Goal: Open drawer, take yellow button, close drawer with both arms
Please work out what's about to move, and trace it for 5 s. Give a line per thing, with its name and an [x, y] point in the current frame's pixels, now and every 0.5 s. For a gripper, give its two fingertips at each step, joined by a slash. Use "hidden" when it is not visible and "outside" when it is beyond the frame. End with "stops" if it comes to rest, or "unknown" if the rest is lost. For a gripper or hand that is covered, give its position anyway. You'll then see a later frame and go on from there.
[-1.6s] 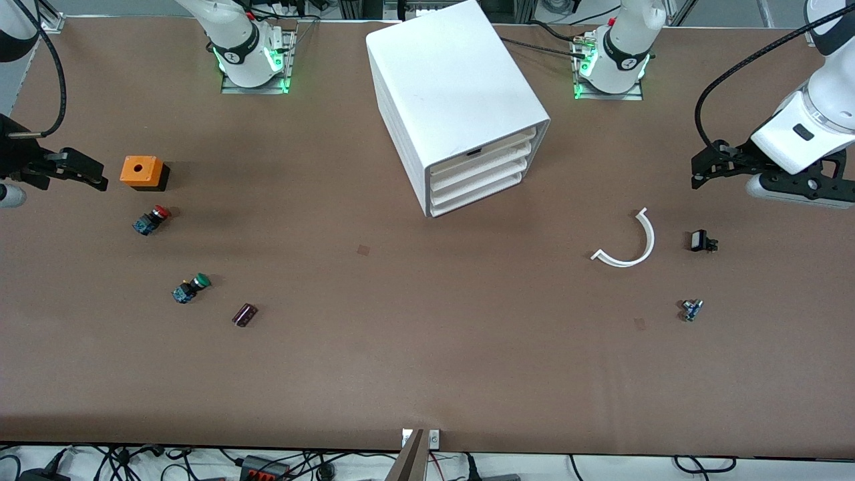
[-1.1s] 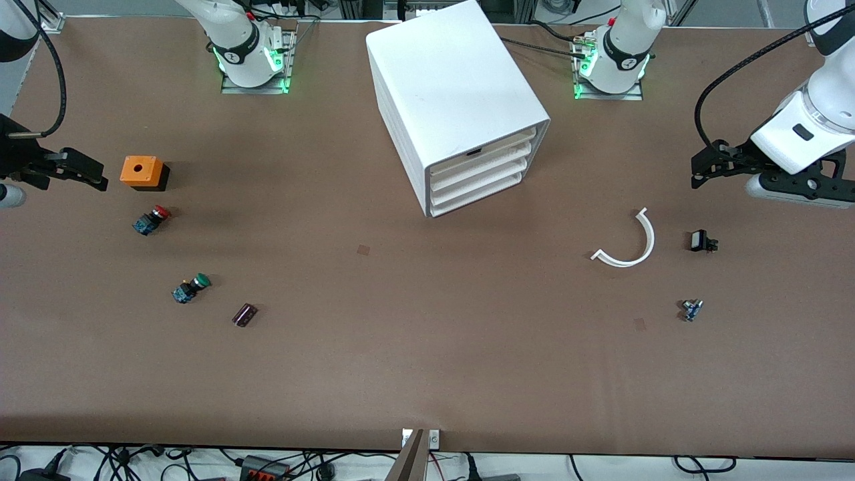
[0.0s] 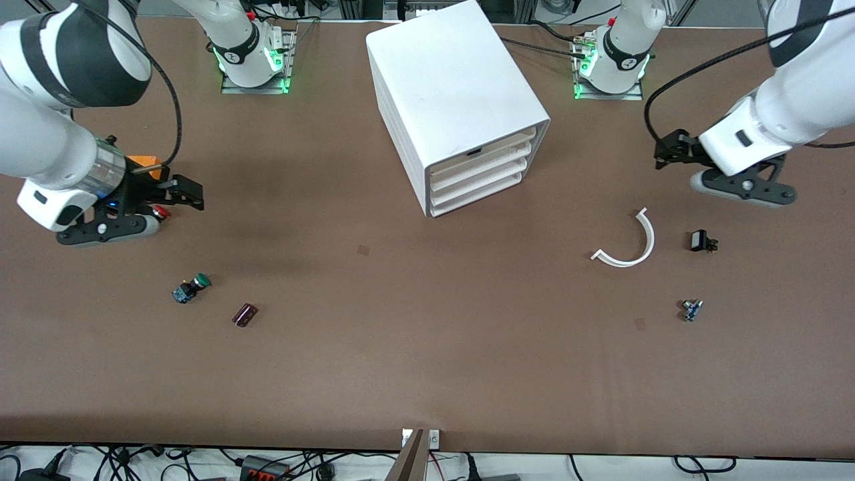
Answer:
white top drawer: [482, 150] [482, 150] [482, 150] [482, 150] [482, 150] [482, 150] [486, 157] [493, 167] [500, 178] stops
yellow push button: hidden hidden hidden hidden hidden hidden [477, 158] [485, 173] [497, 193] stops
robot's left gripper: [657, 165]/[707, 176] [579, 157]/[615, 172] [534, 166]/[553, 186] [513, 157]/[520, 177] [499, 140]/[501, 158] [494, 142]/[494, 149] [497, 154]/[497, 157] [518, 195]/[518, 198] [529, 206]/[532, 220] [561, 204]/[576, 225] [596, 207]/[628, 226]
robot's right gripper: [153, 214]/[200, 206] [197, 224]/[244, 211] [232, 227]/[277, 211] [234, 226]/[280, 210] [231, 227]/[277, 212] [232, 228]/[277, 213] [232, 229]/[277, 214] [236, 233]/[281, 218] [289, 242]/[332, 222] [354, 229]/[398, 205] [422, 215]/[466, 195]

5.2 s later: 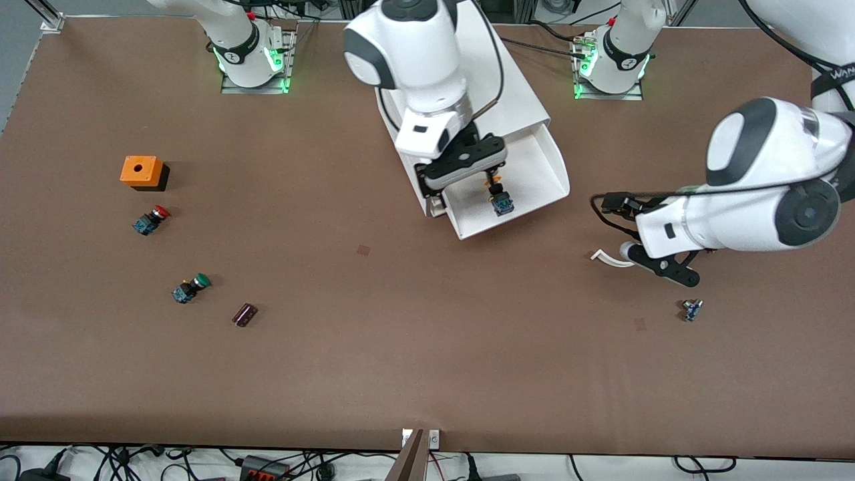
yellow push button: [498, 195] [498, 195] [498, 195] [499, 195] [502, 196] [484, 203] [416, 227] [335, 243] [277, 255] [273, 263] [279, 265]
robot's left gripper: [606, 208]/[646, 227] [628, 215]/[676, 235] [628, 229]/[678, 241] [615, 229]/[665, 237] [614, 231]/[662, 238] [613, 232]/[662, 238] [583, 252]/[627, 246] [536, 256]/[576, 245] [511, 238]/[549, 225] [498, 226]/[535, 214] [484, 200]/[521, 189]
robot's right gripper: [446, 205]/[490, 187] [471, 206]/[512, 189] [480, 207]/[520, 191] [487, 207]/[519, 194] [495, 205]/[513, 198] [495, 200]/[513, 193] [411, 228]/[432, 225] [315, 259]/[336, 257] [256, 264]/[275, 260] [265, 269]/[282, 265] [275, 273]/[290, 268]

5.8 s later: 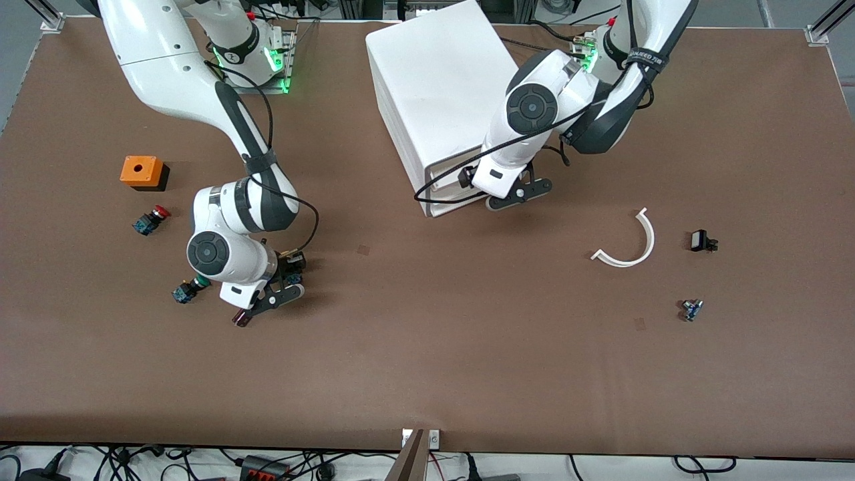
robot's left gripper: [471, 183]/[507, 170] [464, 172]/[500, 160] [471, 182]/[508, 169] [541, 208]/[585, 202] [629, 193]/[682, 197] [716, 193]/[772, 204] [704, 190]/[758, 201] [699, 178]/[753, 189] stops
robot's right gripper: [282, 276]/[296, 269] [257, 284]/[290, 270] [221, 269]/[262, 255] [187, 240]/[233, 234] [122, 233]/[175, 232] [30, 220]/[84, 225] [3, 208]/[60, 213] [18, 202]/[73, 206] [38, 189]/[91, 193] [37, 181]/[90, 185] [33, 179]/[87, 183]

